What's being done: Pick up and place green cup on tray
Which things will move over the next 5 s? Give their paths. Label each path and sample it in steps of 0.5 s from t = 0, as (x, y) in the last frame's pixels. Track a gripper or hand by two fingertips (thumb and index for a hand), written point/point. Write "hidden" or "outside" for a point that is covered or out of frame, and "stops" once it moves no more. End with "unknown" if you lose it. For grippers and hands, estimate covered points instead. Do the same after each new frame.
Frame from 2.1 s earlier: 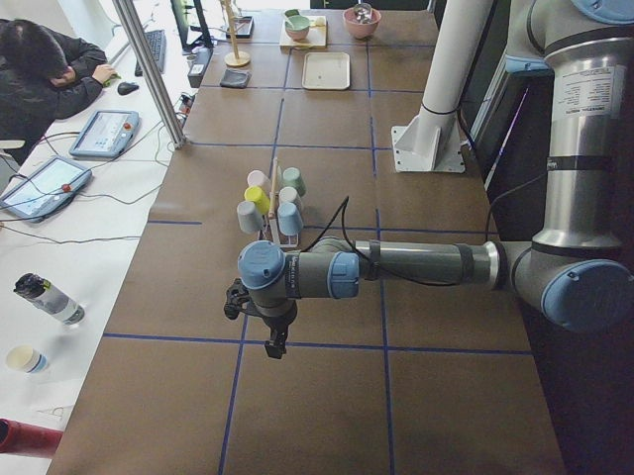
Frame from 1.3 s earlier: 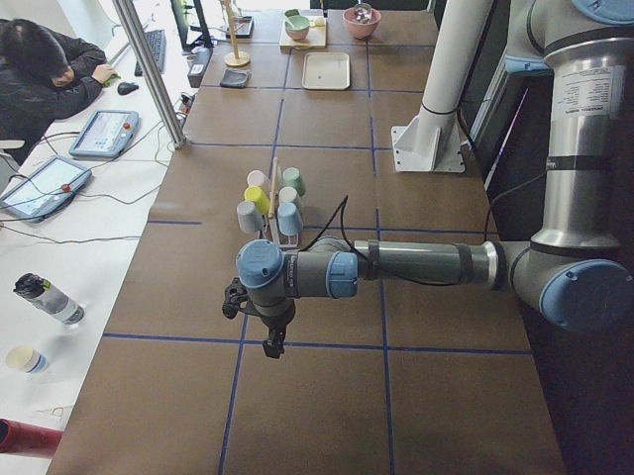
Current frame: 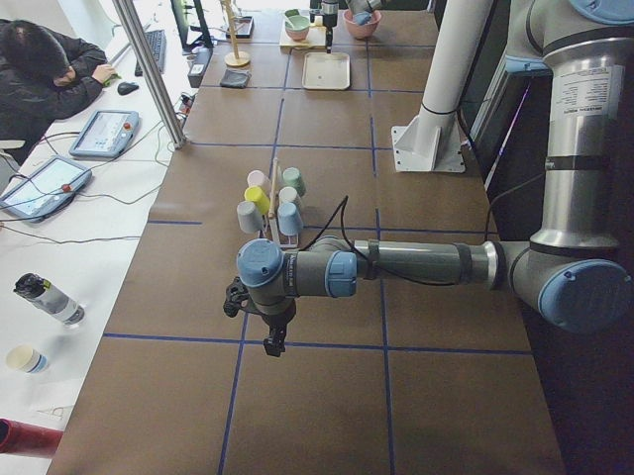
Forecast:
cream rectangular tray: (326, 70) (326, 70) (327, 71) (328, 71) (326, 74) (315, 80) (307, 99) (310, 130) (314, 140) (318, 144) (320, 145)
human hand on the left: (67, 69)/(59, 81) (67, 69)/(60, 81) (68, 71)/(61, 81) (70, 73)/(62, 80) (72, 75)/(64, 81) (72, 72)/(73, 80) (72, 68)/(81, 78) outside outside outside outside
robot's right gripper: (331, 56)/(330, 49) (332, 58)/(331, 53) (333, 59)/(332, 55) (332, 58)/(332, 57) (330, 59)/(330, 58) (321, 62)/(321, 61) (315, 79)/(315, 79) (321, 112)/(321, 112) (329, 124)/(329, 124) (330, 124)/(330, 124) (325, 121)/(326, 119)

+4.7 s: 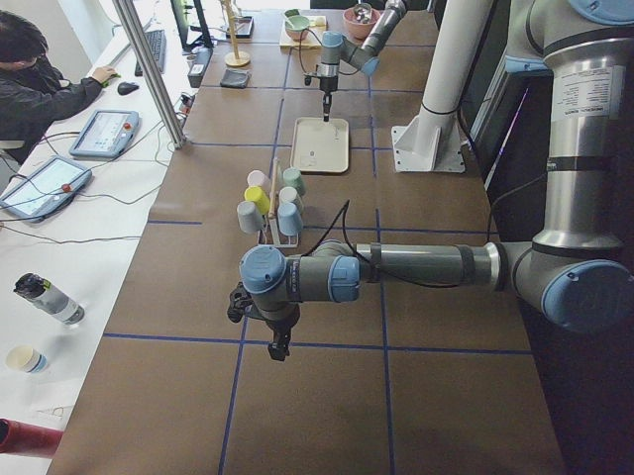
robot's left gripper: (286, 352)/(296, 318) (286, 352)/(296, 318) (285, 352)/(295, 318) (284, 350)/(294, 316) (284, 350)/(294, 316) (270, 342)/(283, 308) (257, 331)/(271, 298) (246, 316)/(263, 285) (222, 271)/(247, 248) (212, 204)/(242, 189) (229, 167)/(258, 157)
robot's right gripper: (329, 124)/(329, 123) (318, 113)/(320, 109) (303, 89)/(304, 82) (298, 49)/(295, 40) (314, 22)/(311, 13) (326, 7)/outside stops

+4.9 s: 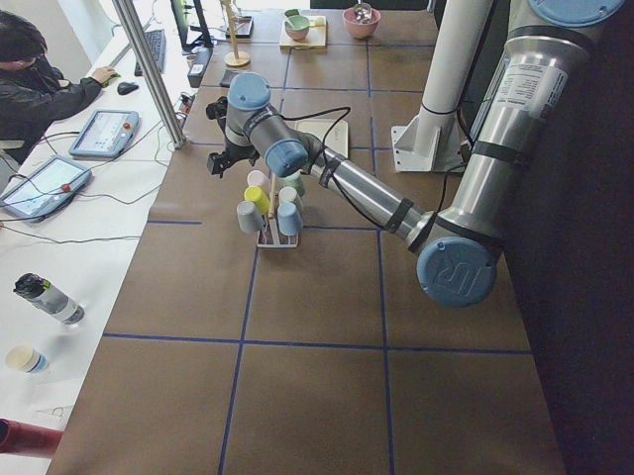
human hand on the right: (109, 67)/(116, 72) (108, 67)/(114, 72) (106, 67)/(113, 72) (104, 66)/(111, 71) (98, 65)/(104, 69) (95, 64)/(101, 67) (92, 63)/(98, 66) (89, 62)/(95, 64) (90, 61)/(97, 63) stops
robot's left gripper: (223, 174)/(252, 163) (241, 154)/(270, 147) (259, 142)/(287, 144) (263, 136)/(289, 150) (272, 139)/(295, 156) (285, 145)/(306, 161) (289, 153)/(309, 168) (290, 159)/(310, 174) (287, 162)/(305, 177) (285, 166)/(303, 182) (283, 171)/(301, 187)

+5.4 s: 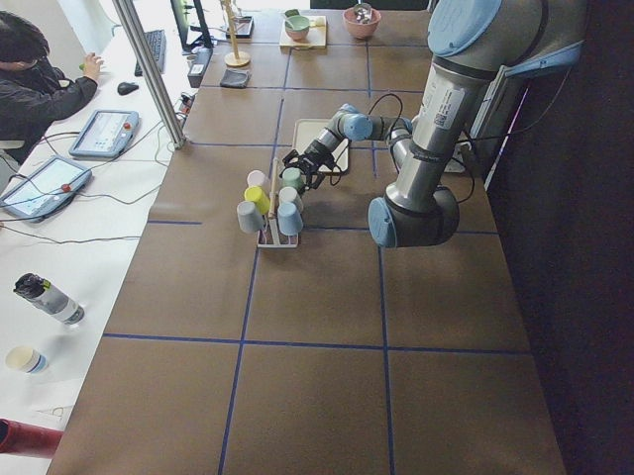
green cup: (293, 181) (293, 181) (293, 181) (293, 179) (292, 176) (291, 166) (290, 155) (293, 144) (307, 131) (318, 120) (308, 123)
robot's left gripper: (281, 179)/(299, 194) (282, 183)/(299, 198) (282, 184)/(300, 199) (283, 185)/(298, 198) (282, 182)/(294, 193) (278, 169)/(290, 181) (278, 155)/(291, 168) (287, 137)/(301, 151) (297, 125)/(313, 135) (303, 117)/(317, 116) (296, 128)/(307, 120)

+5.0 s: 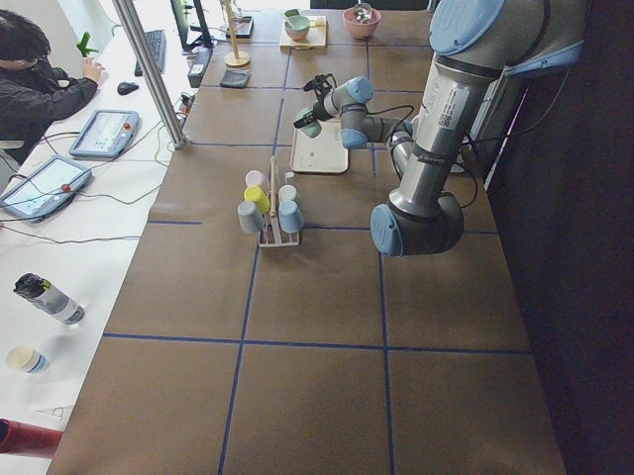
green cup: (308, 123) (309, 127) (310, 131) (311, 132) (310, 132) (309, 132) (308, 132) (307, 133) (311, 135) (314, 138) (316, 140)
human hand on the right: (89, 59)/(101, 65) (90, 59)/(102, 65) (90, 58)/(102, 65) (91, 58)/(102, 65) (92, 59)/(102, 65) (92, 60)/(103, 65) (94, 60)/(104, 65) (98, 57)/(109, 60) (100, 56)/(112, 60) stops
robot's left gripper: (296, 128)/(307, 120) (299, 134)/(310, 125) (300, 133)/(312, 123) (301, 134)/(313, 124) (301, 135)/(313, 125) (301, 136)/(314, 126) (301, 137)/(314, 126) (302, 137)/(314, 127) (304, 139)/(316, 129) (304, 135)/(319, 124) (306, 125)/(323, 114)

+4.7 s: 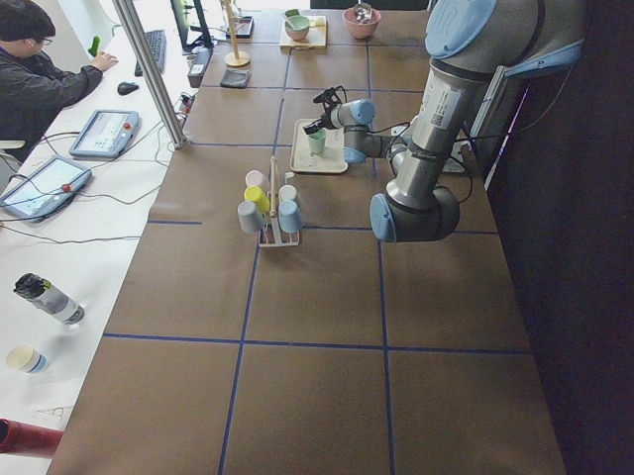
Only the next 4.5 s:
robot's left gripper: (305, 129)/(321, 119) (303, 123)/(320, 113) (292, 118)/(313, 115) (271, 130)/(295, 133) (244, 168)/(271, 166) (219, 249)/(244, 228) (234, 326)/(248, 292) (258, 348)/(268, 312) (289, 356)/(297, 319) (294, 361)/(302, 324)

